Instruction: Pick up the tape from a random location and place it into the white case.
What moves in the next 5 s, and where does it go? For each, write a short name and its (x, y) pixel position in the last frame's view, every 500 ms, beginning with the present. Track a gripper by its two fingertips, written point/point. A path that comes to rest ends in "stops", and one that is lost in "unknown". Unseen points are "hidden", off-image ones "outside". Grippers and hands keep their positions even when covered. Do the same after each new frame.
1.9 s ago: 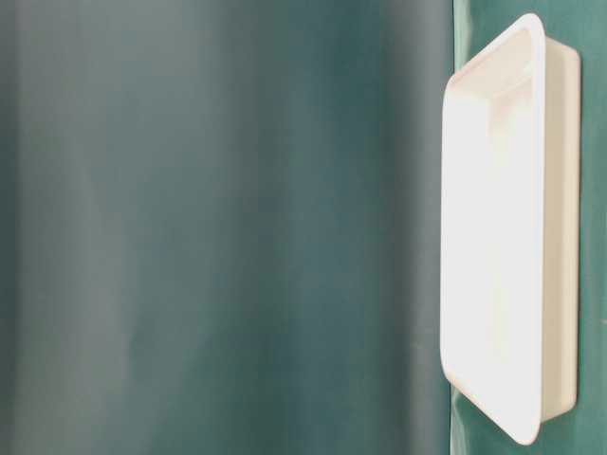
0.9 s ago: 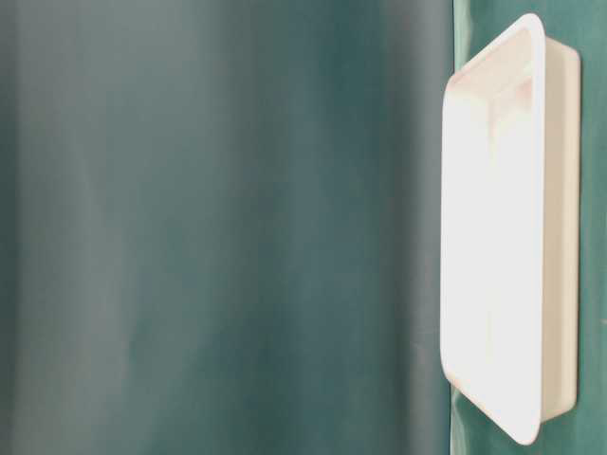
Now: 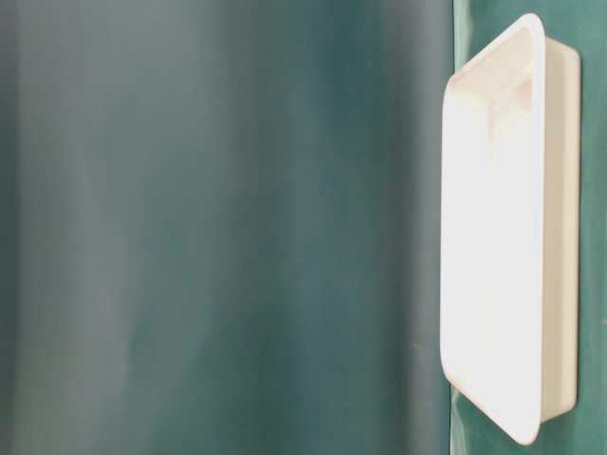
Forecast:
left gripper: outside outside (68, 444)/(82, 424) (52, 349)/(83, 331) (24, 191)/(87, 176) (140, 147)/(187, 147) (229, 158)/(252, 163) (243, 161)/(262, 168) (248, 164)/(266, 170) (290, 167)/(302, 172) (489, 172)/(472, 176)

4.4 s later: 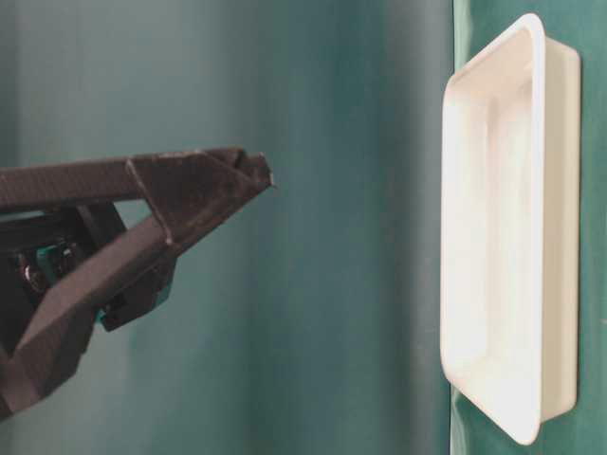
black tape roll: hidden hidden hidden hidden hidden hidden hidden hidden (320, 222) (272, 231) (228, 239)
left gripper: (250, 166)/(268, 172) (449, 171)/(439, 175) (605, 175)/(574, 178) outside outside outside outside outside (342, 228)/(332, 223) (287, 237)/(283, 229) (235, 246)/(237, 235)

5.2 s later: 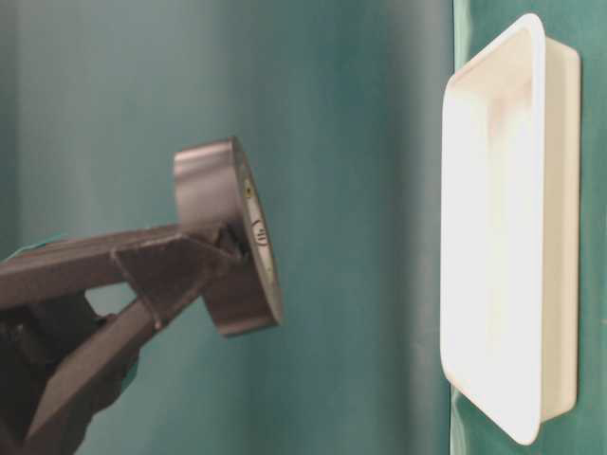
black tape roll: (228, 236) (275, 233) (268, 260) (283, 235) (288, 224) (302, 224) (327, 227) (450, 230) (495, 236) (510, 237) (510, 237)
left gripper: (237, 244)/(238, 233) (285, 224)/(282, 225) (277, 246)/(275, 248) (292, 220)/(289, 223) (298, 210)/(294, 213) (312, 210)/(309, 213) (336, 212)/(332, 215) (464, 219)/(456, 218) (511, 221)/(499, 220) (477, 214)/(459, 213) (389, 210)/(379, 209)

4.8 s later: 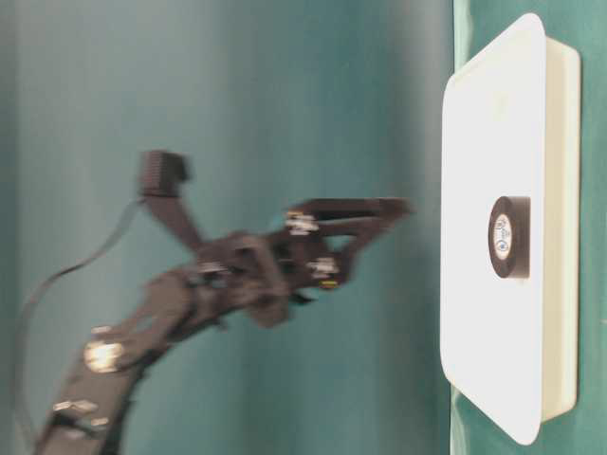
left gripper: (411, 206)/(400, 206) (353, 216)/(346, 215) (364, 206)/(358, 206) (246, 346)/(246, 348) outside outside outside outside outside outside outside
right gripper: outside outside outside outside outside outside outside outside (339, 30)/(298, 132) (322, 367)/(276, 388) (306, 453)/(263, 453)

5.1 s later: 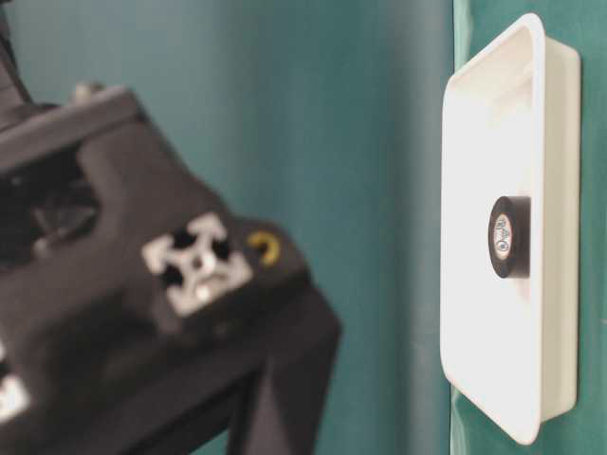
yellow tape roll: hidden hidden hidden hidden hidden hidden hidden hidden hidden (555, 436) (459, 425)
right gripper: (303, 453)/(261, 453) (415, 453)/(354, 453) (449, 453)/(375, 453) (457, 453)/(381, 453) (605, 453)/(541, 453) outside outside outside outside (579, 453)/(555, 453) (473, 450)/(456, 447)

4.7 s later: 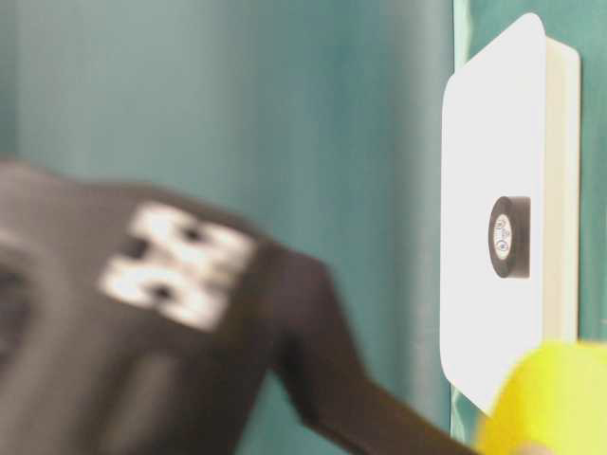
yellow tape roll: (555, 436) (366, 415) (264, 402) (268, 401) (276, 403) (270, 396) (263, 351) (280, 274) (292, 171) (294, 120) (300, 121)
right gripper: (579, 453)/(555, 453) (371, 446)/(359, 440) (257, 440)/(252, 430) (261, 438)/(256, 429) (269, 436)/(265, 427) (269, 400)/(265, 395) (265, 346)/(263, 343) (281, 270)/(278, 268) (292, 170)/(288, 168) (295, 119)/(292, 118) (300, 120)/(297, 119)

